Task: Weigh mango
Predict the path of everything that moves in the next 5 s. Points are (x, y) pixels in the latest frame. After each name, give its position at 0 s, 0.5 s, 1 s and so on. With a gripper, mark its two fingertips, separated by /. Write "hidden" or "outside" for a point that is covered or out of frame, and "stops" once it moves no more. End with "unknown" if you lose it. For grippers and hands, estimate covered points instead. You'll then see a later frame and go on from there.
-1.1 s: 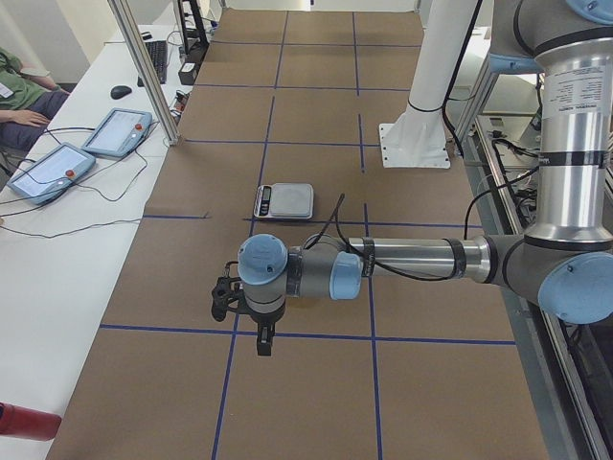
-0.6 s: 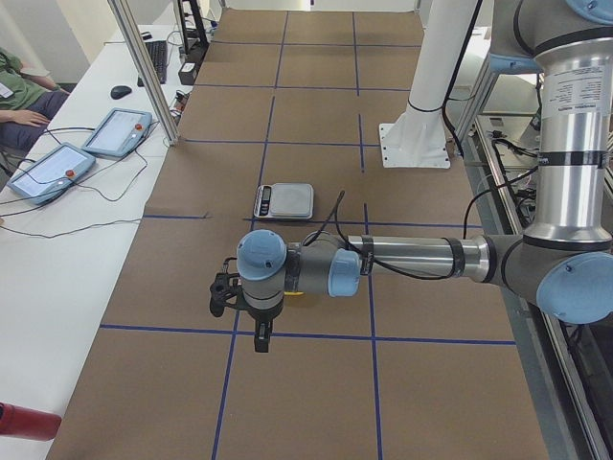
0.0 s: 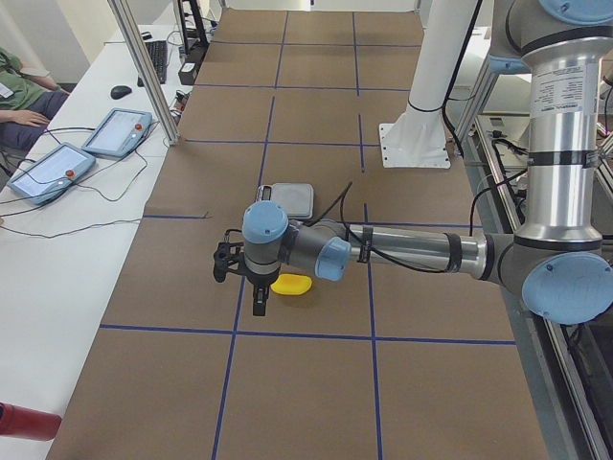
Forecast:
yellow mango: (291, 285) (291, 285) (291, 285) (291, 285) (291, 285) (293, 278) (295, 265) (286, 224) (282, 206) (282, 203) (282, 200)
robot's left gripper: (259, 312)/(263, 280) (277, 292)/(277, 265) (285, 299)/(285, 274) (287, 300)/(288, 274) (289, 299)/(290, 274) (291, 298)/(292, 274) (293, 279)/(295, 263) (289, 236)/(291, 221) (281, 201)/(281, 188) (285, 203)/(284, 190) (283, 207)/(283, 194)

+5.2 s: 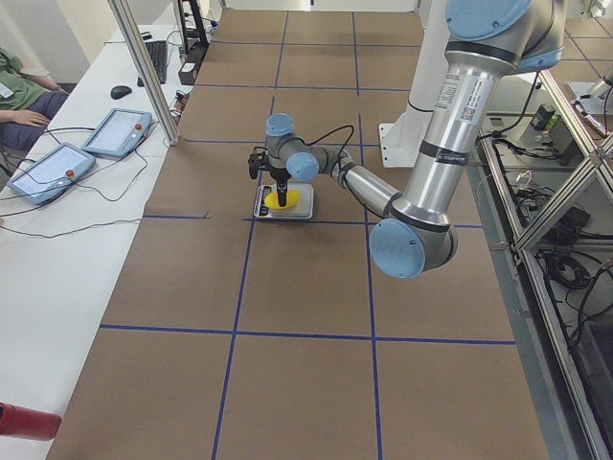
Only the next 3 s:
robot's left gripper: (282, 205)/(282, 188) (265, 209)/(268, 189) (251, 278)/(260, 251) (260, 341)/(271, 308) (263, 347)/(272, 312) stops

